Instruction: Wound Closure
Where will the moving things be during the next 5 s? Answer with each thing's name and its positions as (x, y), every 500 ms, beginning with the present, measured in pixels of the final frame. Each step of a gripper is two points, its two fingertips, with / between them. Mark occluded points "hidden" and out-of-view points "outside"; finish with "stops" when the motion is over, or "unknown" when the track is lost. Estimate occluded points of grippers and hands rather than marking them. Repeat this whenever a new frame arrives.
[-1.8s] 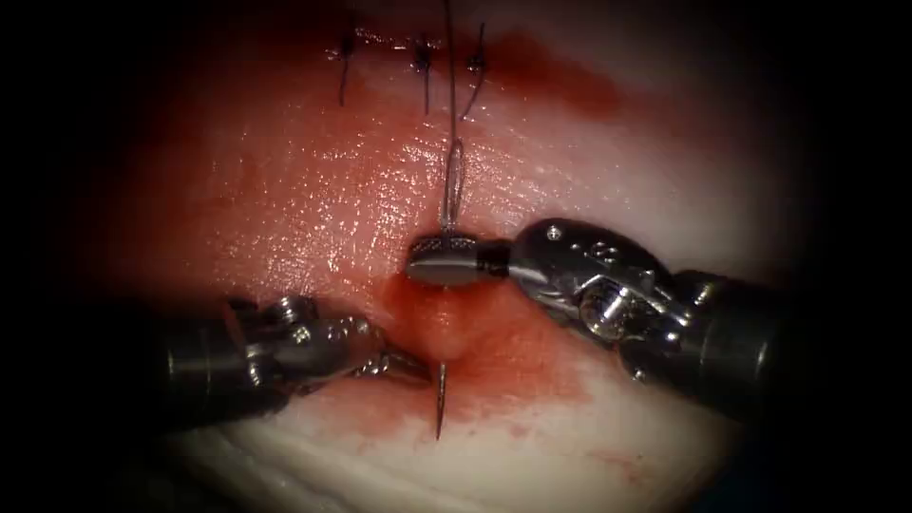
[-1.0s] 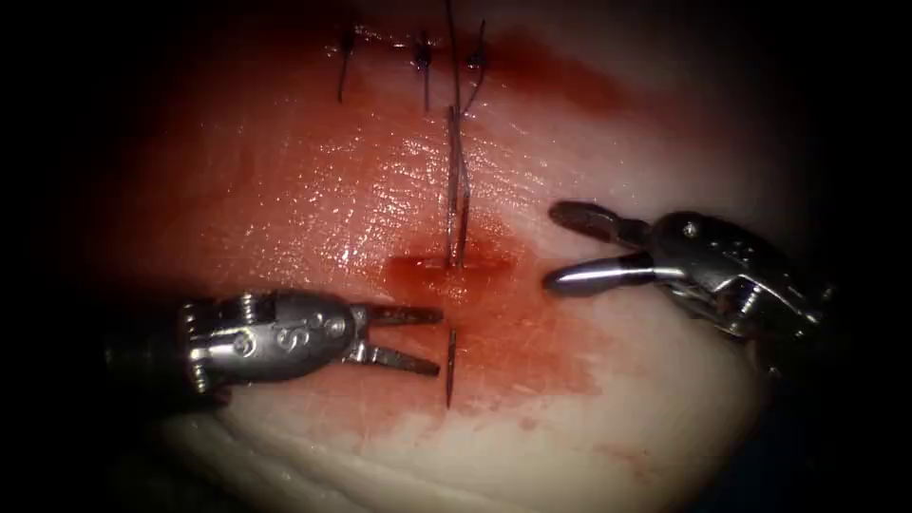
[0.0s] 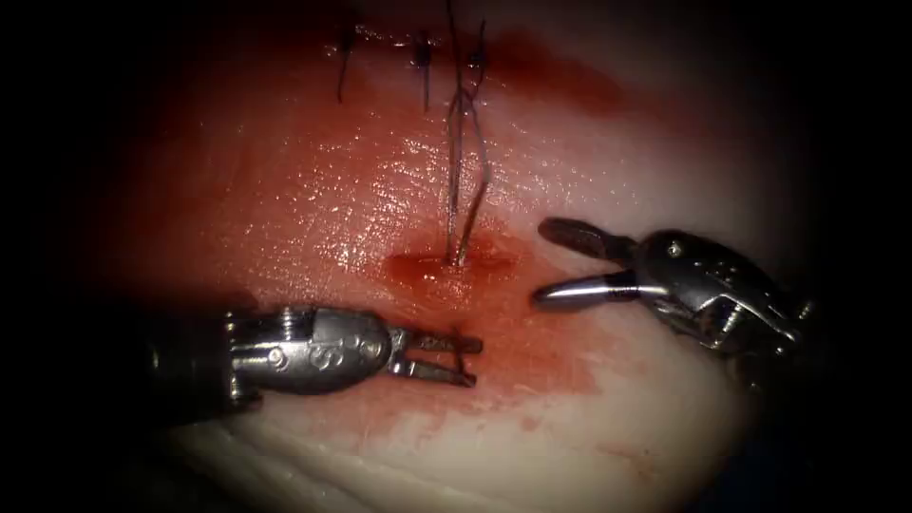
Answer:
curved suture needle: (456, 239) (460, 327) (463, 414) (443, 407) (406, 336) (375, 300) (347, 287) (319, 273) (274, 237) (233, 203) (235, 201)
dark suture thread: (466, 143) (455, 162) (445, 181) (439, 182) (436, 172) (431, 171) (424, 176) (417, 181) (405, 187) (393, 192) (397, 189)
left gripper: (482, 345)/(476, 380) (488, 413)/(480, 436) (495, 480)/(484, 491) (479, 472)/(471, 488) (449, 413)/(445, 447) (418, 380)/(415, 421) (385, 366)/(383, 407) (353, 352)/(350, 392) (279, 302)/(276, 338) (212, 254)/(209, 285) (215, 253)/(213, 284)
right gripper: (539, 228)/(532, 298) (534, 232)/(527, 302) (530, 235)/(522, 306) (509, 252)/(503, 305) (477, 278)/(475, 300) (465, 300)/(464, 311) (466, 321)/(465, 332) (467, 342)/(466, 353) (466, 358)/(460, 415) (463, 355)/(450, 453) (459, 301)/(441, 371)

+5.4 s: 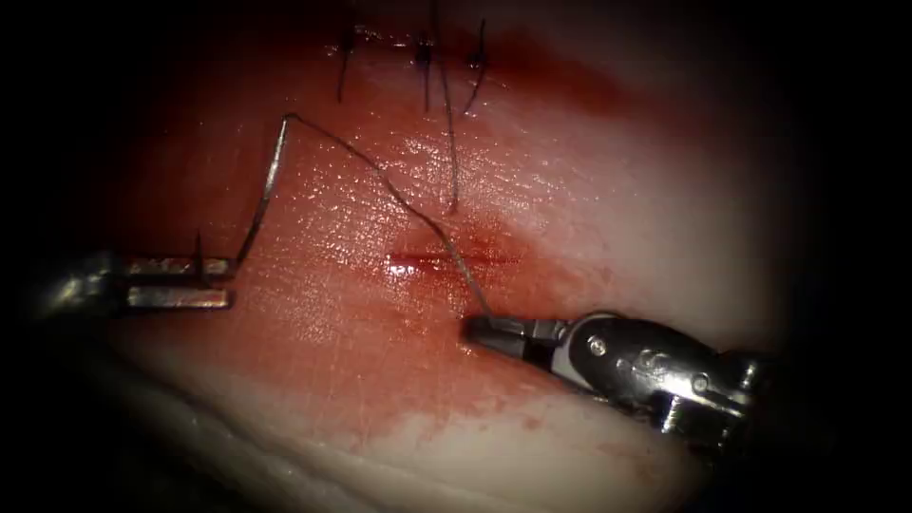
curved suture needle: (252, 212) (269, 222) (251, 219) (245, 211) (256, 213) stops
dark suture thread: (410, 182) (418, 239) (386, 282) (380, 274) (382, 271) (387, 258) (405, 279) (393, 302) (380, 324) (370, 342) (370, 343)
left gripper: (235, 266)/(232, 299) (255, 278)/(252, 308) (237, 272)/(234, 302) (231, 262)/(228, 292) (242, 267)/(241, 297) (247, 270)/(246, 300) stops
right gripper: (465, 323)/(462, 335) (456, 453)/(453, 469) (435, 449)/(425, 511) (489, 343)/(470, 437) (464, 288)/(450, 357) (437, 352)/(436, 364) (488, 416)/(485, 434) (510, 357)/(499, 402) (533, 298)/(514, 370) (542, 231)/(514, 319) (490, 161)/(459, 214)

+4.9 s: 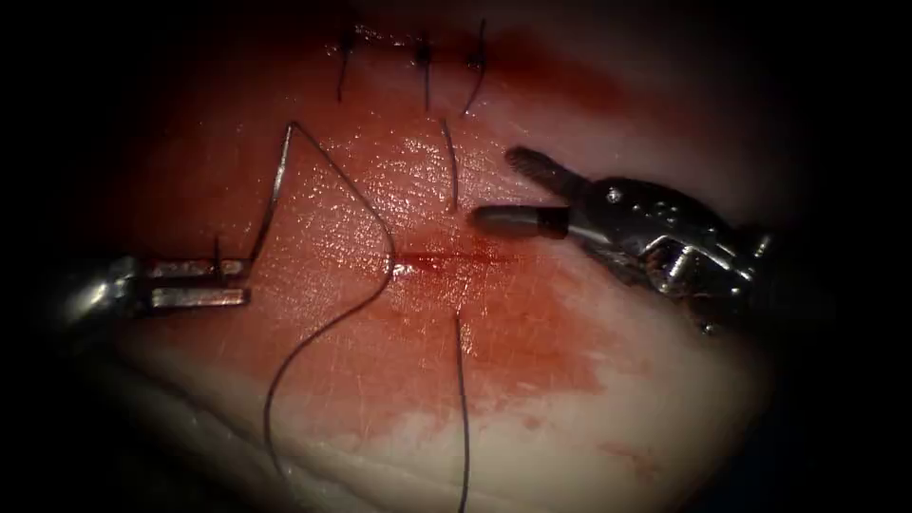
curved suture needle: (264, 217) (258, 217) (258, 217) (258, 218) (255, 216) (243, 200) (234, 188) (235, 194) (200, 203) (137, 176) (137, 169)
dark suture thread: (370, 342) (369, 346) (372, 331) (375, 323) (376, 315) (370, 306) (365, 300) (388, 279) (463, 189) (437, 174) (436, 167)
left gripper: (249, 268)/(249, 296) (245, 268)/(245, 298) (245, 269)/(245, 298) (245, 271)/(245, 300) (243, 268)/(243, 298) (232, 249)/(233, 277) (226, 234)/(227, 260) (230, 227)/(233, 274) (215, 197)/(217, 335) outside outside
right gripper: (506, 154)/(469, 217) (425, 191)/(420, 204) (445, 155)/(440, 168) (441, 142)/(437, 155) (449, 139)/(443, 159) (502, 176)/(484, 234) (542, 215)/(516, 303) (533, 256)/(508, 344) (525, 276)/(504, 366) (522, 283)/(500, 372) (519, 288)/(497, 377)

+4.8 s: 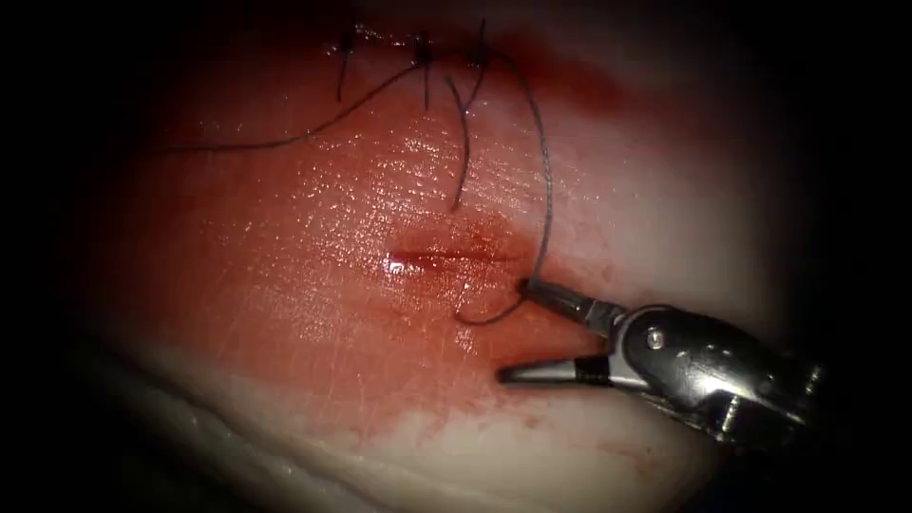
curved suture needle: (100, 160) (194, 183) (288, 207) (342, 234) (336, 263) (339, 275) (343, 271) (343, 270) (343, 269) (343, 269) (317, 260)
dark suture thread: (420, 165) (459, 170) (497, 174) (521, 174) (520, 168) (506, 162) (513, 155) (514, 154) (514, 154) (513, 154) (510, 162)
left gripper: outside outside outside (342, 273)/(352, 385) (284, 353)/(289, 426) (266, 415)/(264, 482) (338, 252)/(342, 336) (399, 67)/(418, 140) (376, 60)/(408, 135) (360, 83)/(394, 162) (358, 98)/(375, 145)
right gripper: (520, 286)/(497, 376) (518, 289)/(496, 379) (516, 292)/(494, 382) (512, 296)/(491, 385) (506, 302)/(486, 390) (502, 308)/(480, 396) (498, 309)/(477, 397) (494, 311)/(473, 401) (483, 317)/(463, 406) stops

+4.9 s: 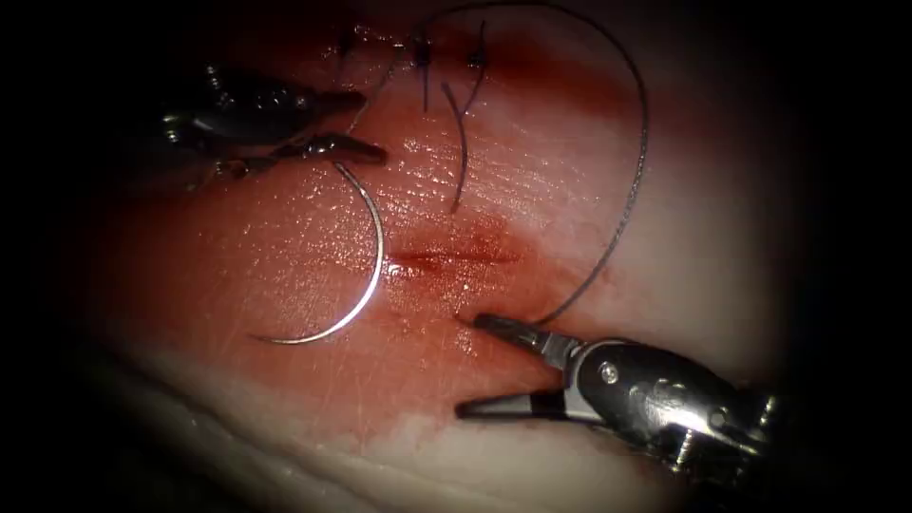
curved suture needle: (343, 269) (212, 224) (200, 268) (281, 333) (306, 391) (295, 429) (266, 406) (255, 412) (247, 443) (237, 444) (211, 385)
dark suture thread: (509, 155) (513, 191) (530, 232) (561, 298) (569, 309) (573, 275) (554, 294) (559, 311) (554, 298) (532, 295) (504, 274)
left gripper: (365, 100)/(386, 155) (329, 91)/(332, 104) (336, 108)/(339, 127) (417, 205)/(421, 221) (444, 270)/(447, 286) (442, 296)/(445, 318) (402, 294)/(405, 311) (392, 304)/(393, 322) (379, 325)/(381, 347) (360, 328)/(363, 354) (349, 245)/(351, 274)
right gripper: (473, 321)/(455, 410) (517, 308)/(500, 399) (574, 228)/(571, 244) (475, 232)/(472, 248) (439, 219)/(434, 236) (446, 204)/(440, 221) (452, 191)/(446, 209) (499, 212)/(493, 231) (498, 166)/(461, 252) (471, 180)/(430, 280) (443, 214)/(408, 315)

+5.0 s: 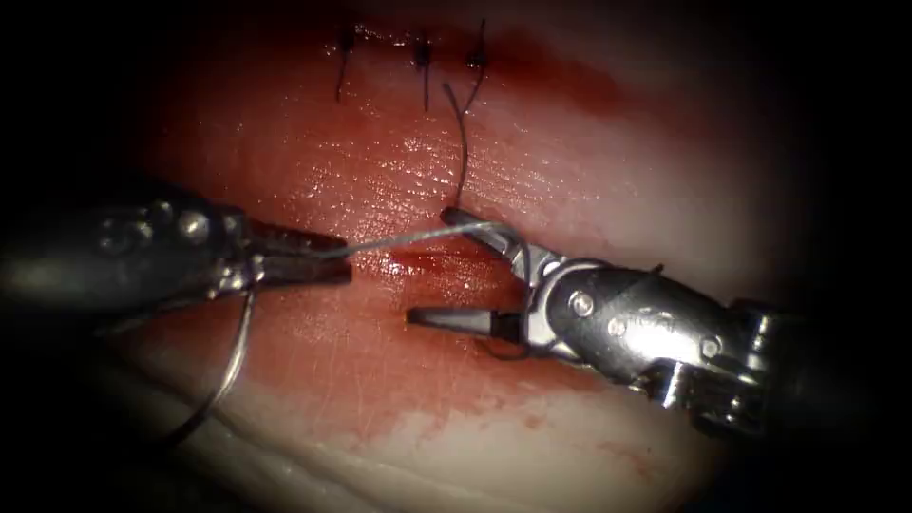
curved suture needle: (211, 385) (239, 316) (278, 405) (275, 406) (271, 408) (264, 405) (222, 271) (244, 97) hidden hidden hidden
dark suture thread: (504, 274) (504, 265) (509, 274) (500, 262) (491, 249) (480, 246) (476, 214) (478, 206) (472, 210) (463, 214) (465, 218)
left gripper: (349, 245)/(351, 274) (396, 200)/(398, 221) (415, 305)/(416, 323) (415, 305)/(417, 325) (416, 306)/(417, 326) (407, 302)/(408, 323) (362, 159)/(365, 177) outside outside outside outside
right gripper: (443, 214)/(408, 315) (425, 238)/(395, 345) (457, 211)/(428, 319) (459, 166)/(422, 265) (460, 122)/(417, 212) (436, 111)/(414, 147) (464, 172)/(457, 186) (455, 235)/(448, 250) (450, 292)/(443, 307) (450, 348)/(442, 362) (450, 370)/(442, 383)

